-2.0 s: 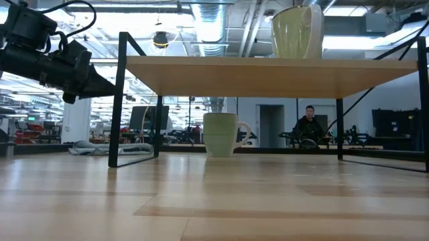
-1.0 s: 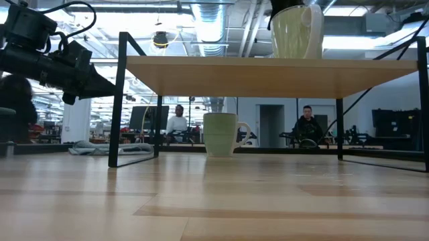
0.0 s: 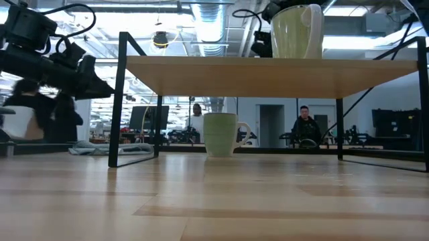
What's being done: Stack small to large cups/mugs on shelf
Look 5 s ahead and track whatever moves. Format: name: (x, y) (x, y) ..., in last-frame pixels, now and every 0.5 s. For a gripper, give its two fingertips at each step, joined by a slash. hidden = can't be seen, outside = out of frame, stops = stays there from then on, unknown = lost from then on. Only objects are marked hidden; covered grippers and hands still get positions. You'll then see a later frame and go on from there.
robot's right gripper: (257, 73)/(261, 73) (241, 61)/(246, 64) (230, 55)/(234, 58) (225, 62)/(230, 65) (218, 56)/(223, 60) (215, 54)/(224, 60) (211, 51)/(218, 56) (216, 54)/(223, 58) (216, 55)/(224, 60) (215, 80)/(225, 87) (212, 86)/(221, 95)

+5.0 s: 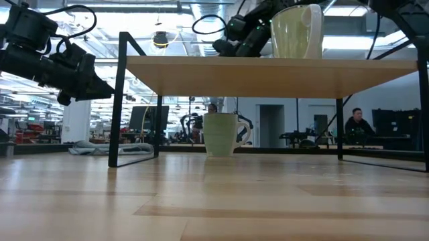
robot's right gripper: (212, 86)/(221, 95) (216, 89)/(225, 97) (219, 90)/(227, 98) (217, 89)/(225, 97) (208, 84)/(216, 93) (204, 82)/(213, 91) (201, 83)/(212, 90) (214, 91)/(224, 97) (216, 106)/(227, 111) (218, 114)/(229, 118) (215, 121)/(226, 125)

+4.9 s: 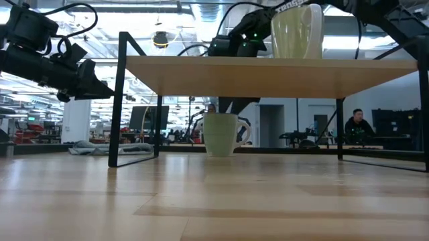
small green mug with white handle: (223, 135) (223, 135) (223, 135) (223, 135) (223, 135) (223, 135) (223, 135) (220, 135) (218, 135) (217, 133) (216, 126)
robot's right gripper: (215, 119)/(226, 123) (212, 119)/(221, 122) (210, 118)/(217, 120) (210, 118)/(215, 119) (211, 123)/(214, 124) (208, 126)/(211, 126) (209, 126)/(211, 126) (209, 126)/(210, 126) (209, 125)/(209, 125) (209, 125)/(210, 125) (208, 117)/(208, 117)

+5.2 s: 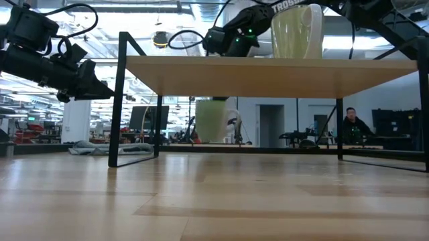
small green mug with white handle: (214, 121) (213, 99) (210, 78) (208, 56) (217, 33) (223, 27) (225, 28) (225, 31) (225, 29) (227, 29) (232, 25)
robot's right gripper: (209, 110)/(209, 110) (211, 91)/(212, 91) (217, 75)/(218, 75) (216, 58)/(217, 59) (224, 41)/(226, 42) (234, 38)/(236, 39) (233, 35)/(235, 36) (234, 39)/(236, 40) (234, 37)/(236, 38) (234, 38)/(236, 38) (241, 26)/(243, 27)

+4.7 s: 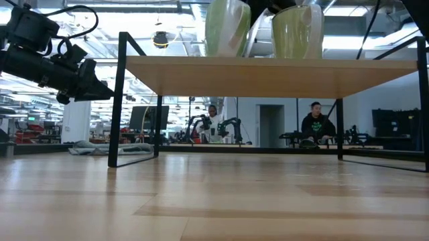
small green mug with white handle: (228, 29) (235, 22) (245, 33) (243, 33) (241, 33) (241, 33) (238, 38) stops
robot's right gripper: (235, 36)/(237, 37) (242, 27)/(243, 28) (249, 40)/(251, 41) (247, 43)/(249, 44) (247, 42)/(249, 43) (247, 41)/(249, 42) (244, 49)/(246, 49) stops

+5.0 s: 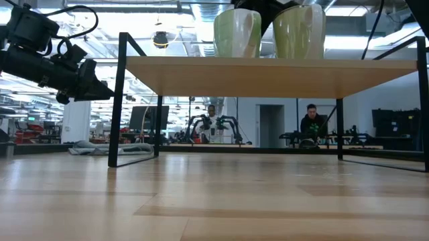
robot's right gripper: (243, 47)/(247, 49) (242, 46)/(248, 49) (242, 46)/(249, 49) (242, 48)/(248, 51) (242, 45)/(249, 48) (241, 45)/(249, 48) (241, 45)/(249, 47) (241, 44)/(249, 47) (241, 44)/(249, 46) (241, 44)/(249, 46) (236, 42)/(254, 47)

